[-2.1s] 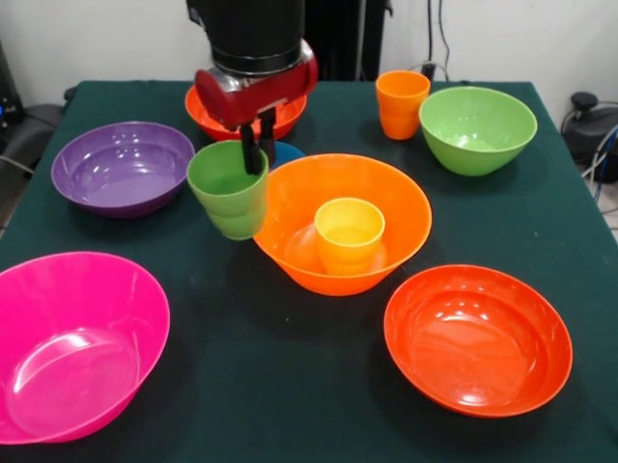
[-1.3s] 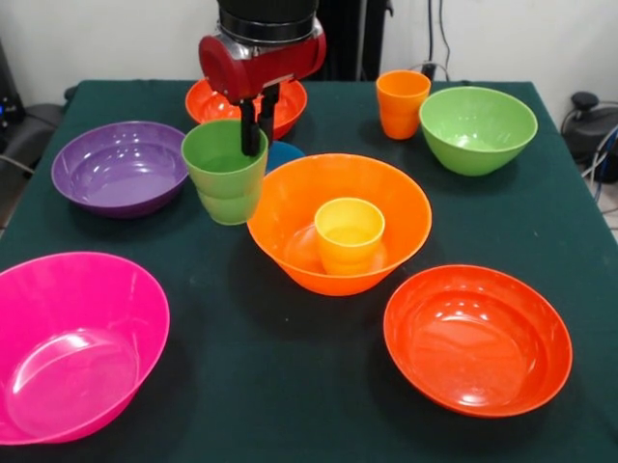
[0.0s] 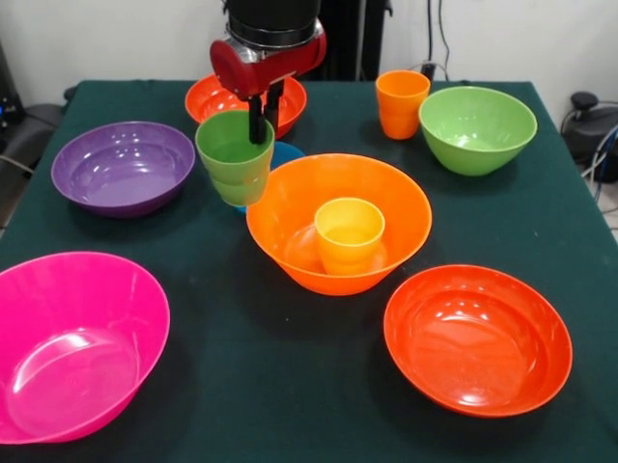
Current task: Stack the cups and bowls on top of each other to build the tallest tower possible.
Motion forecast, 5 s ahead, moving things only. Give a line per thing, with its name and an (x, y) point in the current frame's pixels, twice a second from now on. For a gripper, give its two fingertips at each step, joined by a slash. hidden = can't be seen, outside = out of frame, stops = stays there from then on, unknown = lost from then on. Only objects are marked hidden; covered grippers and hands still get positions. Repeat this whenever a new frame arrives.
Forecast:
green cup: (235, 158) (242, 153) (246, 155) (249, 157) (254, 157) (262, 159) (269, 160) (273, 164) (278, 170) (281, 175) (281, 179)
gripper: (268, 137)/(268, 137) (274, 133)/(274, 133) (275, 133)/(275, 133) (280, 136)/(280, 136) (285, 136)/(285, 136) (292, 137)/(292, 137) (298, 138)/(298, 138) (301, 142)/(301, 142) (307, 148)/(307, 148) (311, 150)/(311, 150) (308, 159)/(308, 159)

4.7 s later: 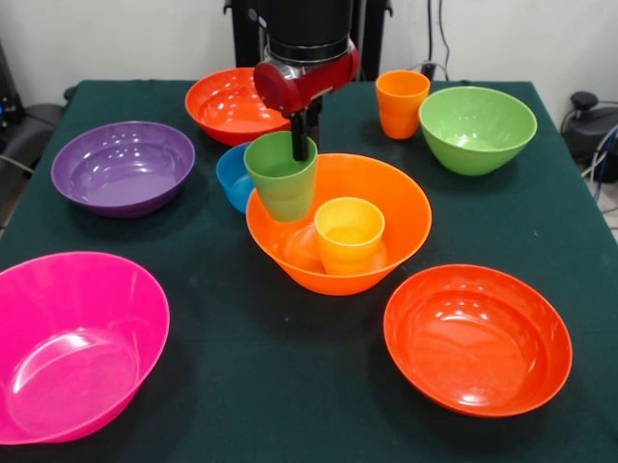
green cup: (281, 176) (281, 181) (290, 184) (289, 190) (288, 195) (293, 200) (297, 205) (311, 207) stops
yellow cup: (350, 237) (350, 237) (350, 237) (350, 237) (350, 237) (350, 237) (354, 236) (362, 235) stops
gripper: (310, 154)/(310, 154) (310, 160)/(310, 160) (320, 163)/(320, 163) (314, 169)/(314, 169) (315, 174)/(315, 174) (322, 180)/(322, 180) (325, 184)/(325, 184) (329, 184)/(329, 184) (333, 182)/(333, 182) (332, 182)/(331, 182) (334, 176)/(313, 190)

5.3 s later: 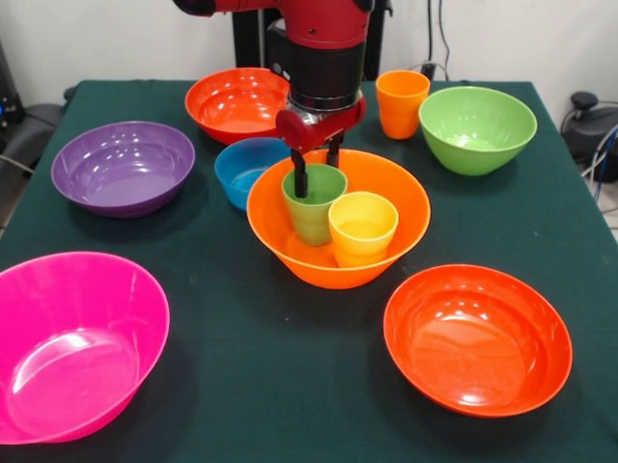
gripper: (331, 178)/(310, 191) (332, 177)/(310, 191) (335, 177)/(312, 190) (343, 175)/(318, 189) (346, 172)/(321, 186) (347, 161)/(322, 175) (351, 149)/(326, 163) (360, 138)/(336, 152) (359, 126)/(335, 138) (350, 105)/(327, 117) (349, 80)/(326, 91)

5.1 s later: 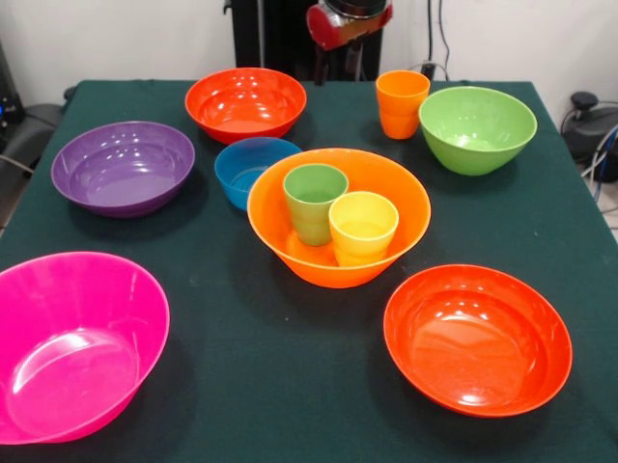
gripper: (350, 72)/(327, 83) (358, 57)/(335, 66) (378, 49)/(355, 57) (397, 52)/(374, 59) (400, 67)/(376, 71) (387, 70)/(363, 73) (385, 65)/(362, 69) stops

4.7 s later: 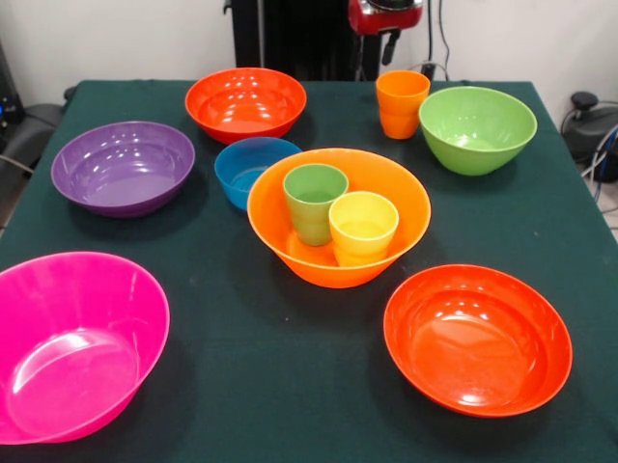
gripper: (385, 64)/(362, 68) (389, 65)/(367, 69) (399, 72)/(377, 76) (406, 76)/(383, 81) (405, 76)/(383, 80) (408, 76)/(385, 81) (410, 76)/(387, 81) (407, 73)/(385, 78) (405, 67)/(382, 71) (401, 58)/(378, 62) (408, 58)/(385, 62)

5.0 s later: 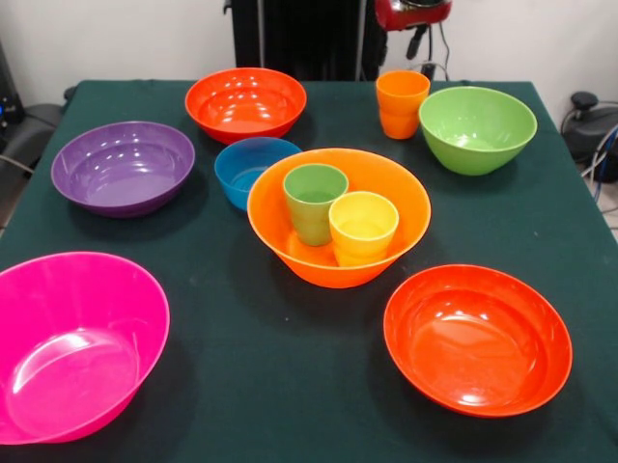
gripper: (411, 59)/(388, 64) (419, 67)/(396, 72) (424, 73)/(400, 78) (425, 72)/(402, 77) (410, 55)/(387, 60) (408, 51)/(385, 55) (413, 52)/(389, 55) (428, 54)/(403, 58) (441, 60)/(416, 65) (459, 72)/(434, 77) (461, 75)/(435, 80)

